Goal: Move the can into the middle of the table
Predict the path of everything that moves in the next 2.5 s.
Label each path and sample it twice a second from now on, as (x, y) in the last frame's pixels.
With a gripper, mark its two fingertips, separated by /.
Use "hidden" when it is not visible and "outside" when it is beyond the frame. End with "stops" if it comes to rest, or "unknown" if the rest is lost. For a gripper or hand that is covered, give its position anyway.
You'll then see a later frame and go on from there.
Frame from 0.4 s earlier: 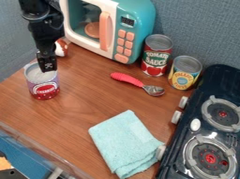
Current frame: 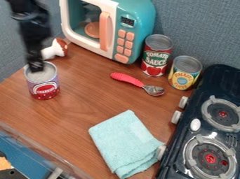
purple and red cherries can: (42, 81) (42, 81) (42, 81) (43, 80) (63, 78) (89, 84)
black robot gripper: (37, 70)/(39, 66) outside outside (24, 84)/(26, 81) (46, 83)/(47, 79) (71, 87)/(72, 84)

